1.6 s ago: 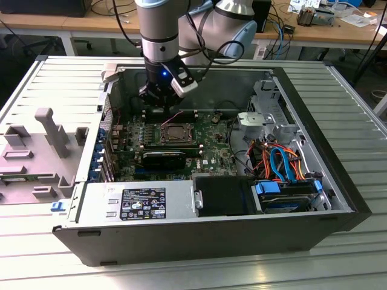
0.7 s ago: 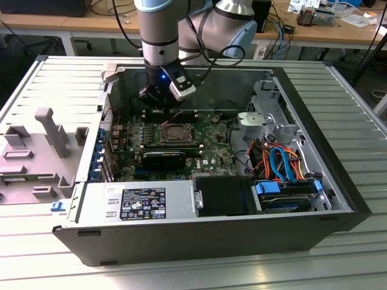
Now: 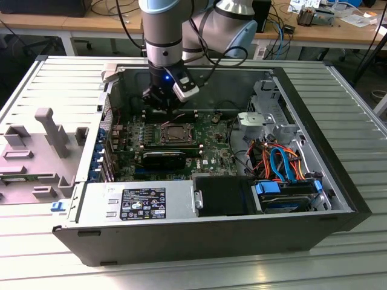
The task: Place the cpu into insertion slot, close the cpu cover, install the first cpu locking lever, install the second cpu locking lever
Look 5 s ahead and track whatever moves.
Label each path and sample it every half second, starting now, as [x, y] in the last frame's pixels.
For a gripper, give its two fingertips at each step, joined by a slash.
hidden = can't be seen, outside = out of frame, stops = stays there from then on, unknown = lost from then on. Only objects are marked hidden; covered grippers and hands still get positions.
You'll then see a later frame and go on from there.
gripper: [170, 119]/[170, 119] [171, 121]/[171, 121] [172, 122]/[171, 123] [173, 123]/[173, 123] [175, 123]/[174, 123] [176, 124]/[176, 124] [176, 124]/[176, 124] [176, 124]/[176, 124] [179, 124]/[179, 124] [181, 124]/[181, 124] [184, 125]/[184, 125]

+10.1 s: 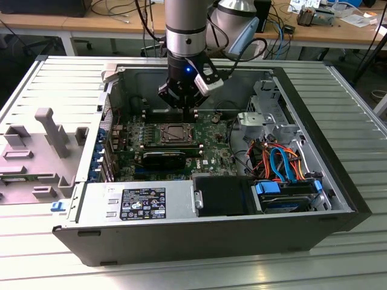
gripper: [186, 119]/[186, 119] [186, 119]/[186, 119] [186, 119]/[186, 119] [186, 119]/[186, 119] [186, 121]/[186, 121] [186, 123]/[186, 123] [187, 126]/[186, 126] [187, 129]/[187, 129] [187, 131]/[187, 131] [187, 135]/[187, 135] [187, 138]/[187, 138]

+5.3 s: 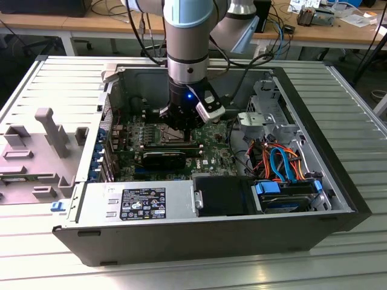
gripper: [187, 139]/[187, 139] [187, 142]/[187, 142] [184, 143]/[184, 143] [177, 144]/[176, 144] [171, 145]/[171, 145] [165, 145]/[165, 145] [160, 146]/[160, 146] [158, 145]/[158, 145] [158, 145]/[158, 145] [158, 140]/[158, 140] [158, 134]/[158, 134]

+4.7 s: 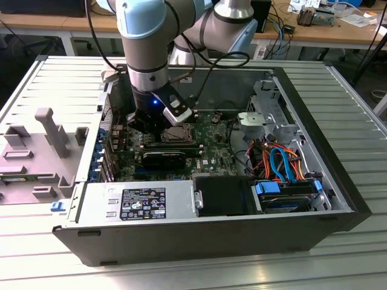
gripper: [158, 140]/[158, 140] [158, 132]/[158, 132] [158, 124]/[157, 124] [160, 124]/[159, 124] [163, 127]/[163, 127] [164, 128]/[164, 129] [164, 128]/[164, 128] [164, 129]/[164, 129] stops

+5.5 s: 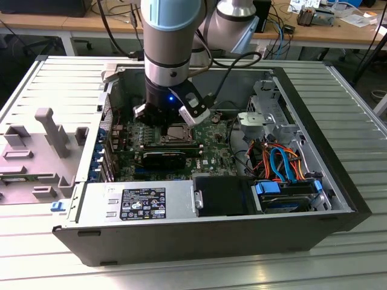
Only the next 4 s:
gripper: [164, 133]/[164, 133] [164, 135]/[164, 135] [164, 137]/[164, 137] [164, 139]/[164, 139] [162, 140]/[162, 140] [161, 142]/[160, 143] [161, 137]/[160, 137] [161, 133]/[160, 133] [166, 133]/[166, 133]

